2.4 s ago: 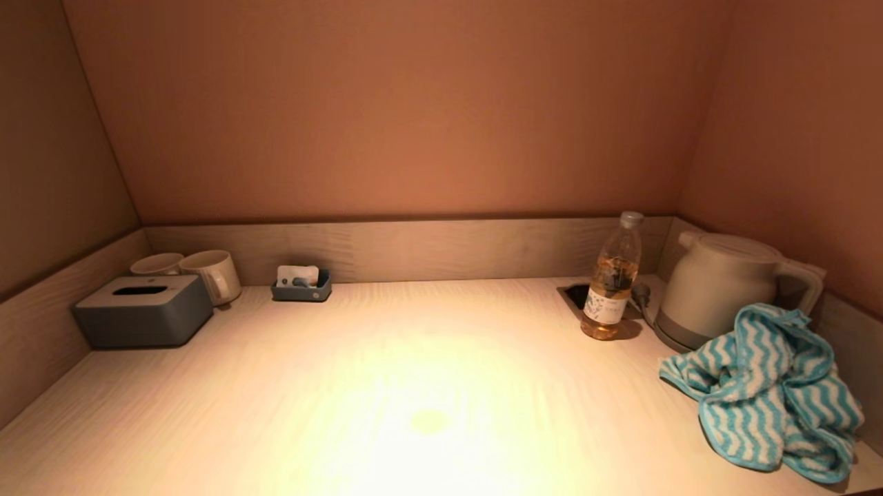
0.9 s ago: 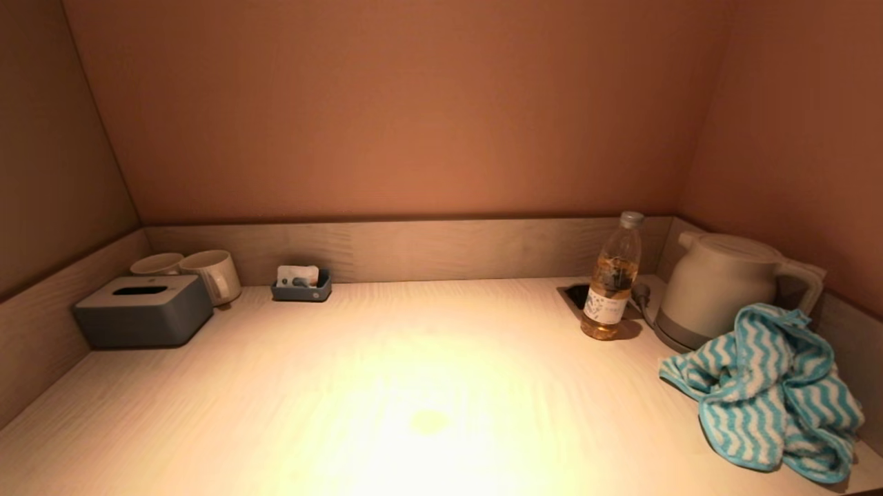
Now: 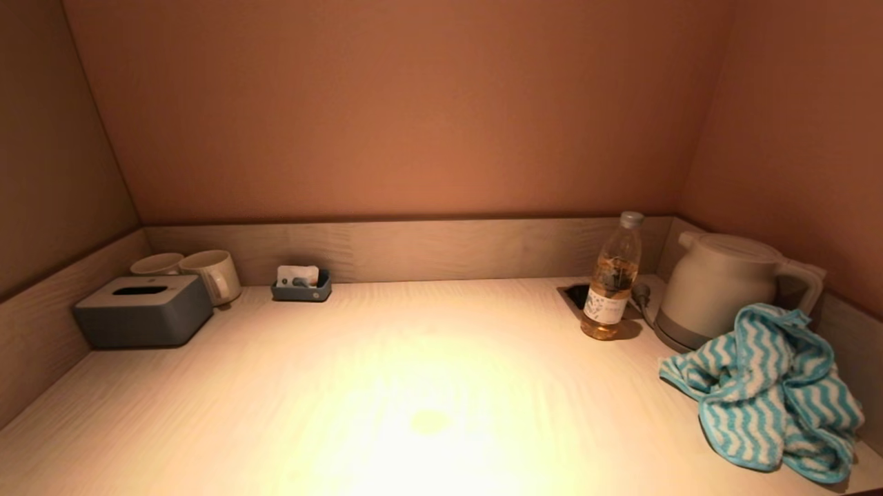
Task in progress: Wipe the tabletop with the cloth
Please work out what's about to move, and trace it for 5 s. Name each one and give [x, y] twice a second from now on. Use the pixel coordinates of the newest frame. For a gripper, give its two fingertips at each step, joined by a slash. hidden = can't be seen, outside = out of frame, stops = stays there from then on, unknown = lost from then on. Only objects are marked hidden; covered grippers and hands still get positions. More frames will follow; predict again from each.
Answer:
robot's right gripper: outside outside outside outside [770, 313]/[771, 313] [752, 322]/[753, 322] [759, 340]/[760, 340] [760, 340]/[761, 340] [757, 360]/[761, 360] [735, 359]/[797, 366] [730, 358]/[817, 368]

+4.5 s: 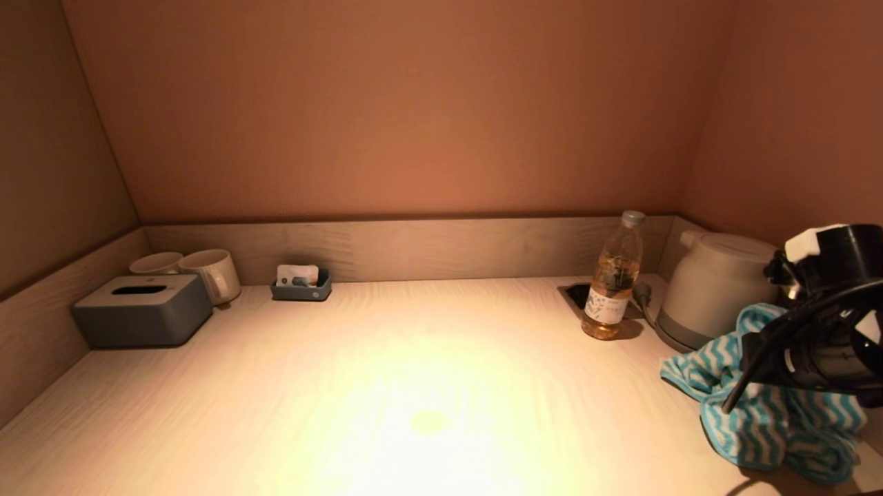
blue and white wavy-striped cloth: [770, 393] [770, 393] [770, 393] [770, 393] [768, 394] [765, 393] [765, 390] [767, 375] [731, 335] [683, 310] [607, 314]
robot's right gripper: [736, 359]/[795, 365] [730, 358]/[815, 368] [733, 363]/[828, 377] [727, 377]/[817, 395] [717, 384]/[802, 404] [738, 393]/[775, 402] [751, 396]/[763, 399] [761, 370]/[774, 372] [742, 314]/[755, 316] [682, 302]/[694, 301] [608, 307]/[618, 305]

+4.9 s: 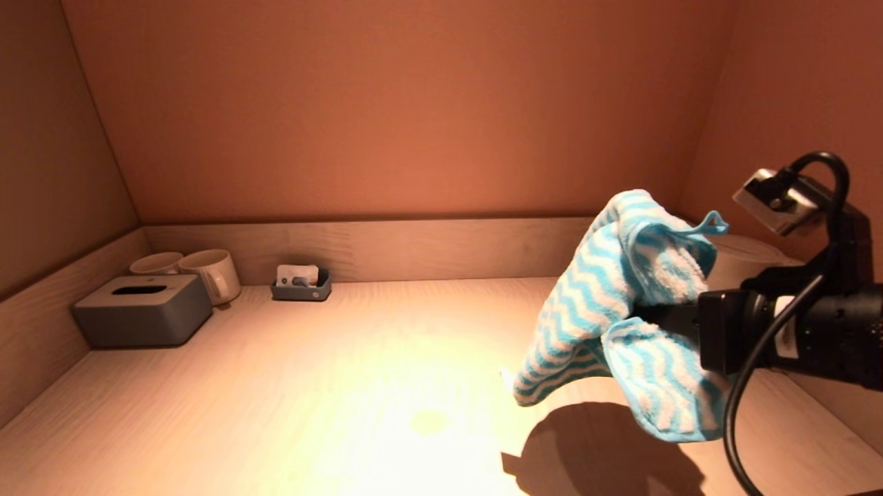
blue and white wavy-striped cloth: [631, 317] [543, 307] [487, 305] [467, 301] [451, 293] [437, 293] [432, 307] [430, 320] [425, 333] [420, 346] [418, 358]
robot's right gripper: [629, 306]/[639, 304] [544, 300]/[554, 298] [489, 300]/[498, 298] [471, 286]/[482, 285] [447, 288]/[458, 286] [437, 289]/[447, 287] [430, 299]/[440, 297] [427, 307]/[438, 304] [421, 322]/[431, 320] [419, 336]/[428, 334] [419, 348]/[428, 345]

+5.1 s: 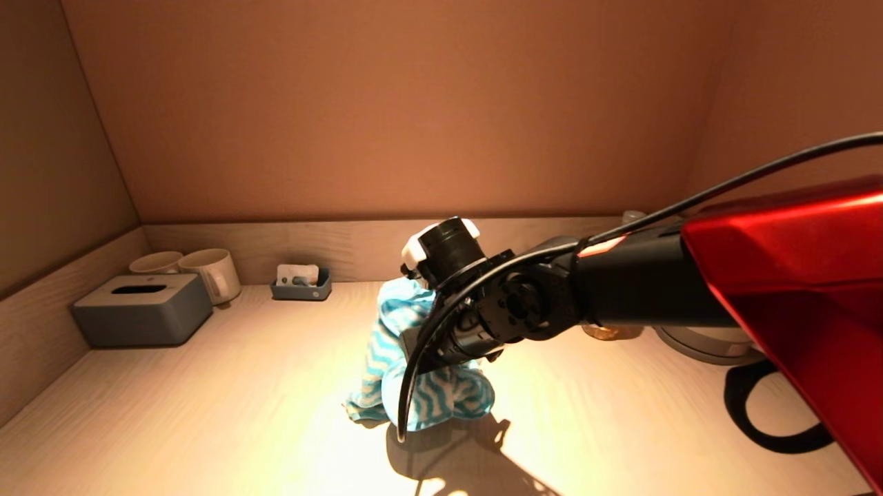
blue and white wavy-striped cloth: [418, 360] [417, 370] [416, 381] [415, 392] [415, 396] [393, 389] [384, 369] [423, 360] [417, 401] [410, 442] [391, 415]
robot's right gripper: [419, 350]/[428, 347] [419, 362]/[428, 359] [417, 381]/[426, 378] [408, 395]/[417, 391] [408, 401]/[417, 397] [386, 393]/[395, 389] [390, 367]/[398, 364] [433, 362]/[441, 360] [461, 400]/[470, 397] [404, 450]/[414, 444] [351, 411]/[361, 406]

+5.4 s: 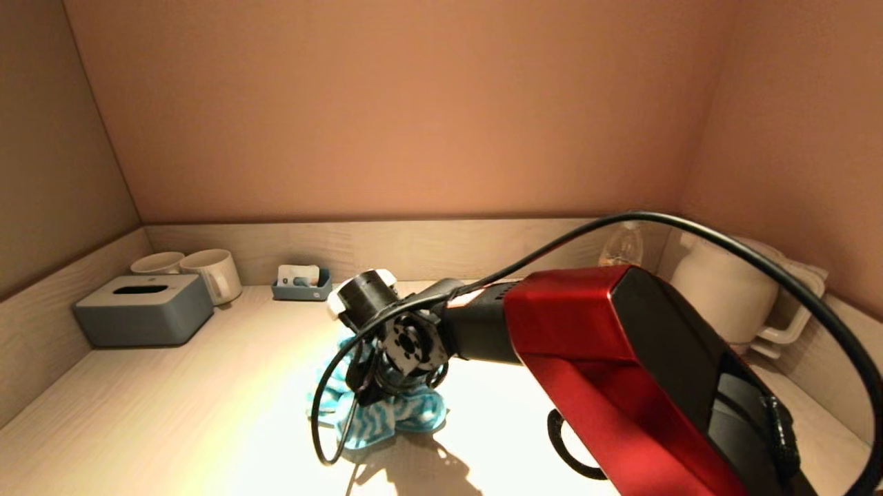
blue and white wavy-striped cloth: [375, 390] [445, 373] [461, 423] [417, 443] [390, 414] [416, 385] [454, 380] [515, 357] [622, 323] [739, 322] [770, 327]
robot's right gripper: [387, 384]/[396, 380] [455, 378]/[463, 376] [470, 435]/[478, 431] [403, 447]/[412, 440] [379, 408]/[387, 404] [431, 377]/[439, 374] [461, 385]/[469, 382] [500, 346]/[509, 343] [623, 311]/[634, 310] [750, 312]/[764, 313] [776, 314]/[789, 315]

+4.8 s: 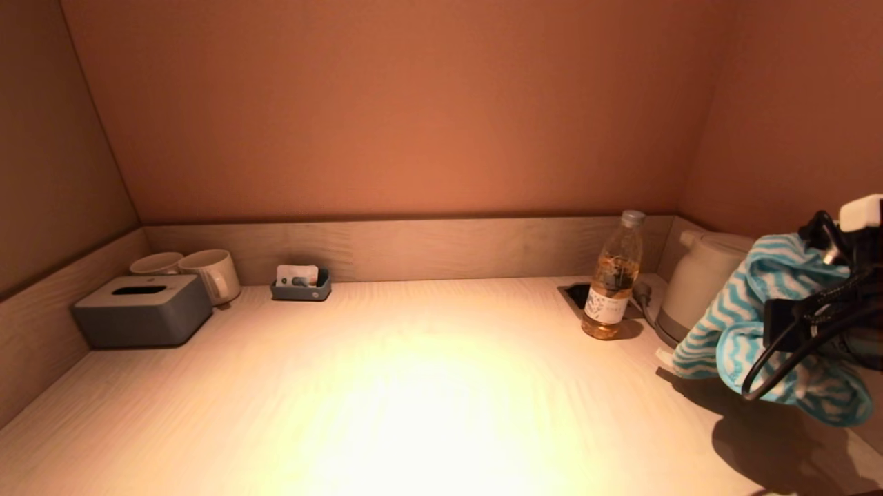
blue and white wavy-striped cloth: [771, 331] [769, 322] [775, 333] [766, 385] [764, 392] stops
robot's right gripper: [776, 319]/[790, 320] [777, 310]/[790, 312] [781, 322]/[794, 324] [755, 322]/[817, 330] [746, 325]/[834, 336] [774, 288]/[840, 295] [837, 278]/[838, 278] outside outside outside outside

